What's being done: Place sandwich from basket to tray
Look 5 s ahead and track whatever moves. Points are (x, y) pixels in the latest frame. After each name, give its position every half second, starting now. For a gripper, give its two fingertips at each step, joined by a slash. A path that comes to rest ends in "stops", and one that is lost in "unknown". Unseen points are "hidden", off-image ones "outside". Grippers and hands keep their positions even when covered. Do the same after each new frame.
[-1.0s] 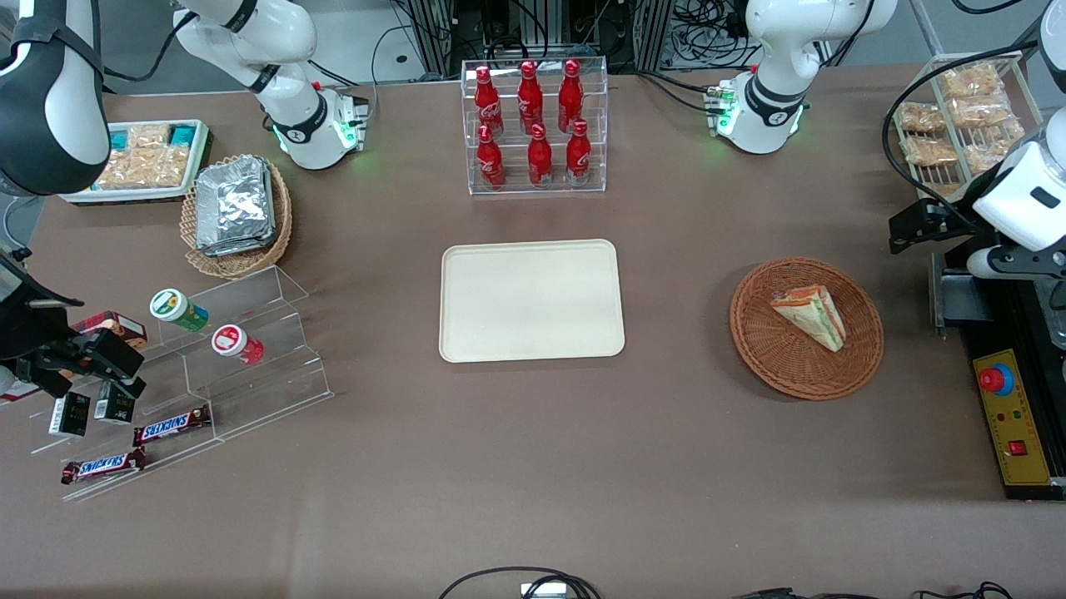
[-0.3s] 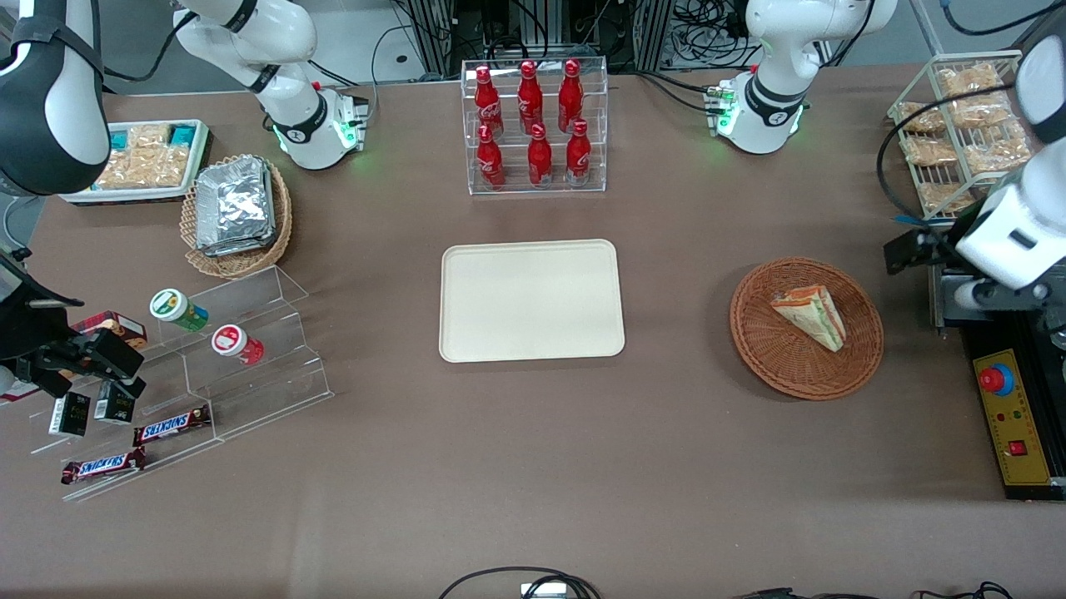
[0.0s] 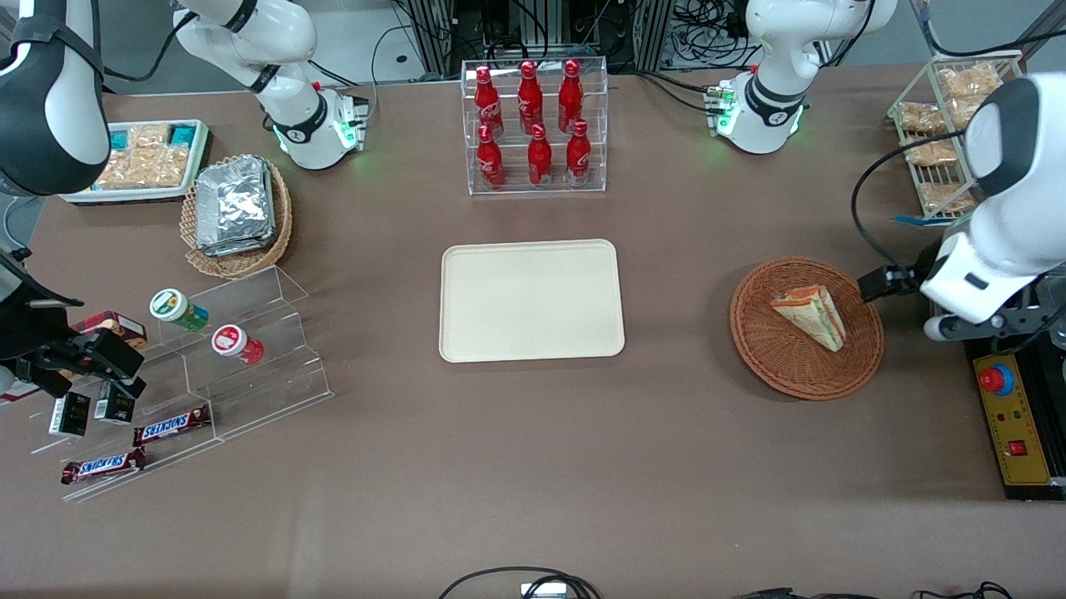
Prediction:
wrapped triangular sandwich: (811, 314) (811, 314) (811, 314) (811, 314) (811, 314) (811, 316) (819, 316) (848, 310) (844, 303) (753, 295) (662, 287)
gripper: (868, 296)/(930, 289) (829, 323)/(877, 305) (808, 328)/(845, 302) (807, 324)/(837, 296) (803, 326)/(827, 296) (801, 324)/(818, 303) (810, 320)/(818, 310) (849, 306)/(856, 300) (844, 297)/(855, 293) (755, 282)/(767, 282) (660, 258)/(671, 261)

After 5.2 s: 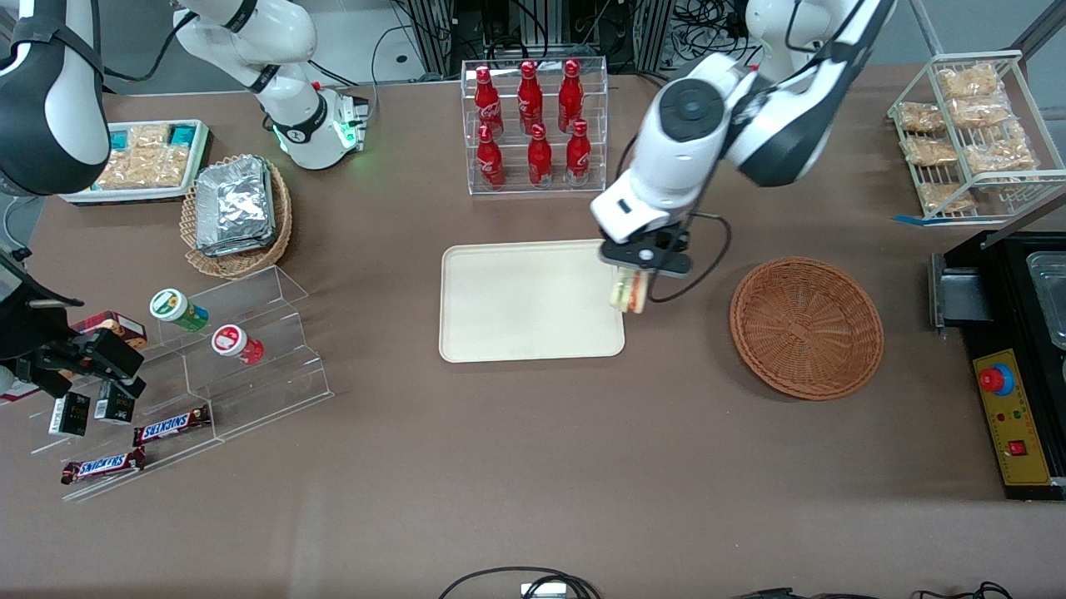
wrapped triangular sandwich: (630, 285) (606, 288) (582, 292) stops
gripper: (630, 258)/(641, 260) (585, 270)/(595, 271) (573, 275)/(582, 276) (575, 277)/(585, 278) (564, 277)/(598, 279) (558, 289)/(600, 287) (592, 327)/(638, 314) (664, 354)/(710, 327) (718, 356)/(769, 330) (830, 310)/(894, 294) (891, 251)/(963, 253)

